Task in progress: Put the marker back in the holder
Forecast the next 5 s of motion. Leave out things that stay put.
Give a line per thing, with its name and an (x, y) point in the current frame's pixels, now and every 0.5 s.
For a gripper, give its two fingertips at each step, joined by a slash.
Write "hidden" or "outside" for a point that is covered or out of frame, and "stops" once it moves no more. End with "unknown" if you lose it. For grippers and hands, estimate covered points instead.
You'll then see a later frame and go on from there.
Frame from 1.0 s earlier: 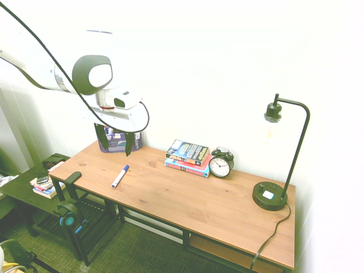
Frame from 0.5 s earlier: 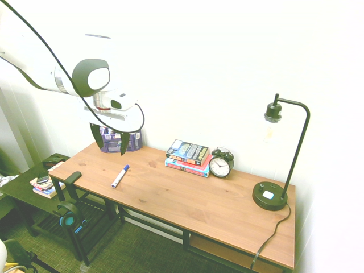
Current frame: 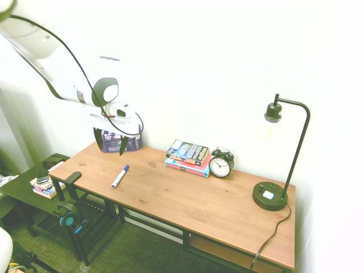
white marker with blue cap: (120, 176) (120, 176) (120, 176) (120, 176) (120, 176) (120, 176) (122, 174) (118, 161) (108, 135) (103, 124) (101, 126)
gripper: (121, 153)/(103, 147) (124, 164)/(108, 158) (128, 172)/(112, 166) (130, 175)/(114, 169) (130, 175)/(117, 170) (127, 173)/(120, 171) (124, 171)/(123, 170) (124, 159)/(123, 158) (111, 131)/(110, 130) (104, 109)/(102, 108) (102, 116)/(101, 116)

